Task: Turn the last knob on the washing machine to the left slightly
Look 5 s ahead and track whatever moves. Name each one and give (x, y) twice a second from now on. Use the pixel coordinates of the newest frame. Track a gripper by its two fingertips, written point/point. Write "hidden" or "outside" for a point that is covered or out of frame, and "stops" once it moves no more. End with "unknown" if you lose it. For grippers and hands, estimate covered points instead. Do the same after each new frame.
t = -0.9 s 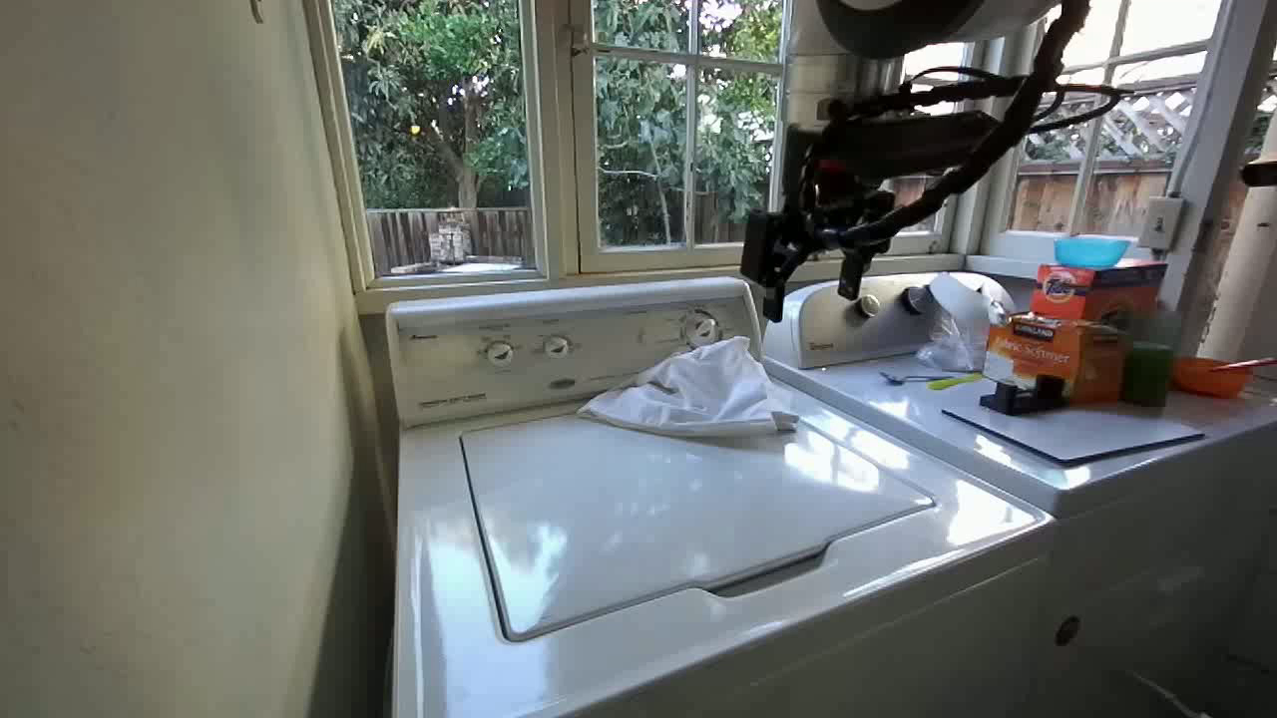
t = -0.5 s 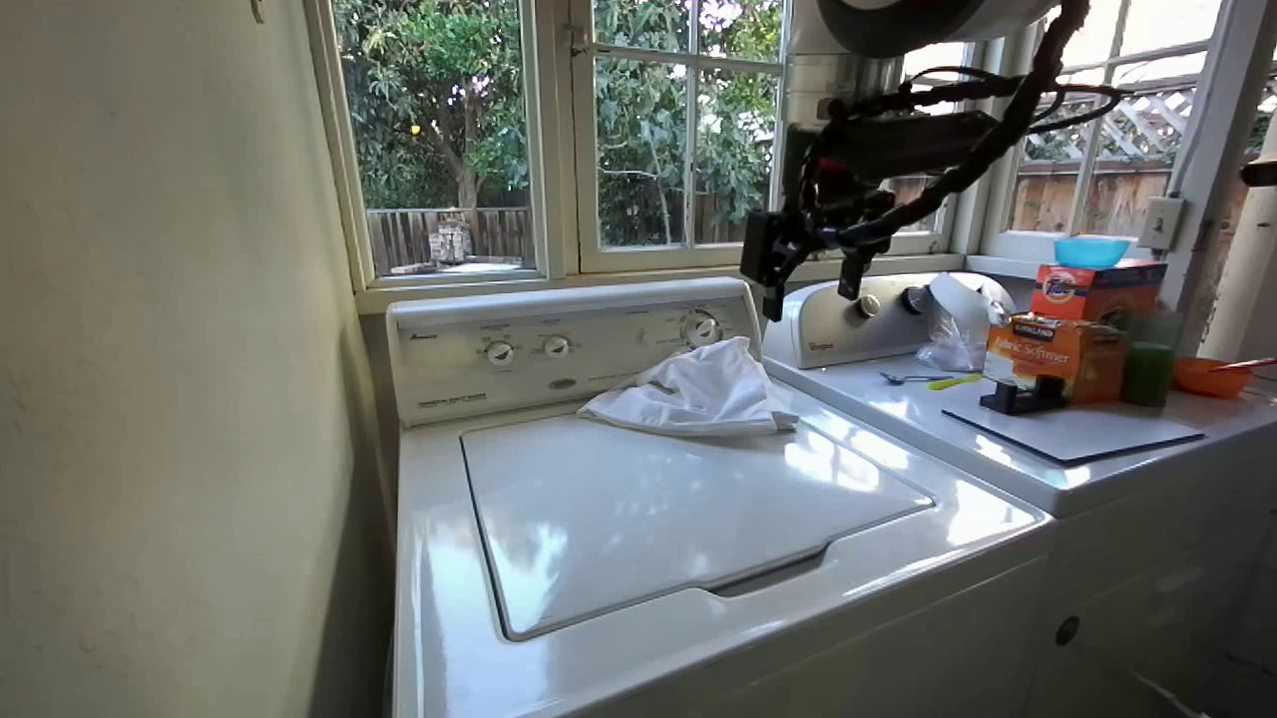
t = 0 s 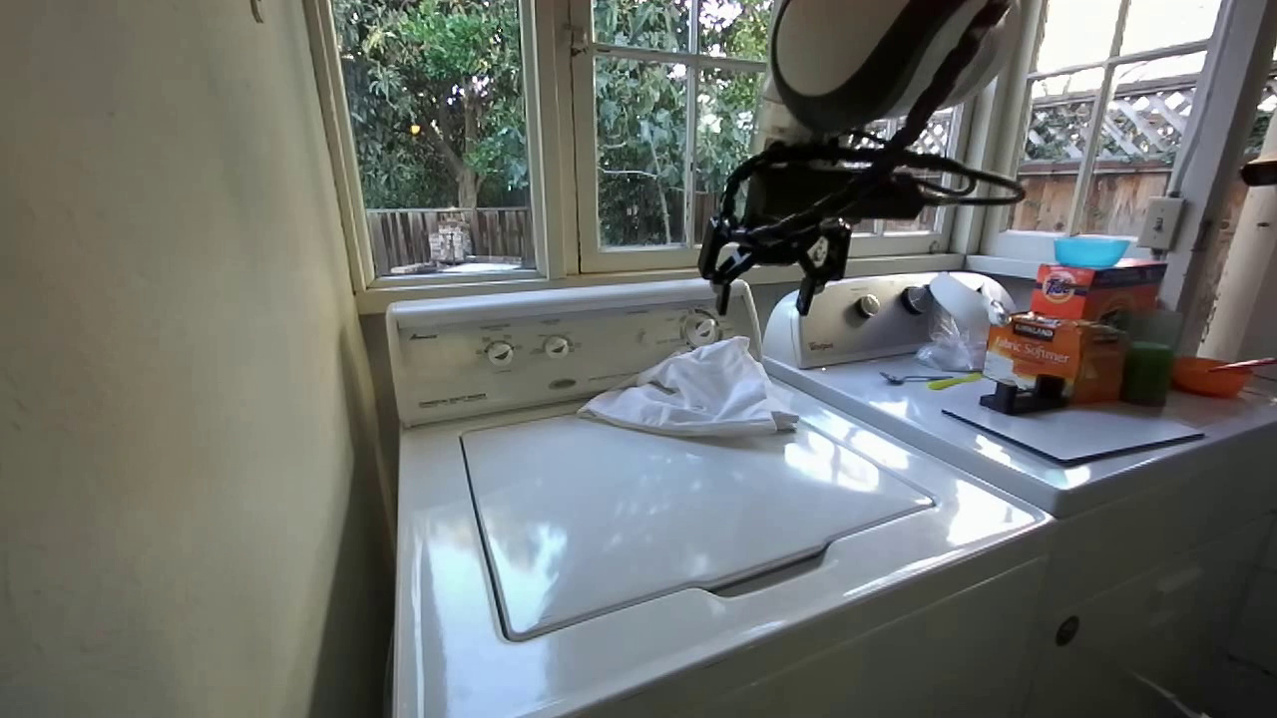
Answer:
gripper: (799, 312)/(725, 314) (769, 332)/(706, 318) (751, 325)/(705, 300) (746, 322)/(702, 296) (730, 332)/(693, 301) (723, 336)/(689, 304) (724, 332)/(690, 300) (723, 340)/(694, 312) (712, 334)/(694, 316) stops

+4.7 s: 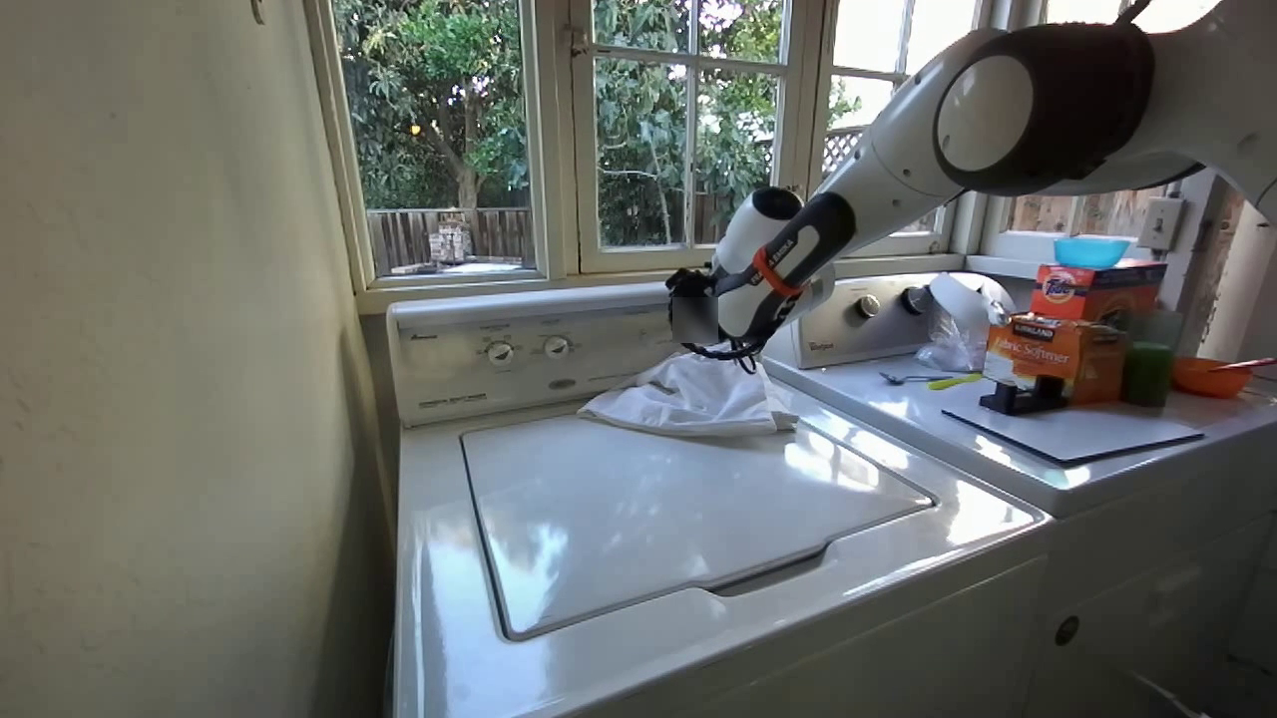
gripper: (710, 334)/(694, 318) (710, 333)/(696, 319) (711, 332)/(696, 319) (709, 332)/(693, 320) (709, 330)/(691, 322) (708, 330)/(690, 325) (708, 330)/(689, 328) (707, 326)/(675, 323) (719, 298)/(675, 295) (734, 293)/(687, 291) (759, 289)/(708, 282)

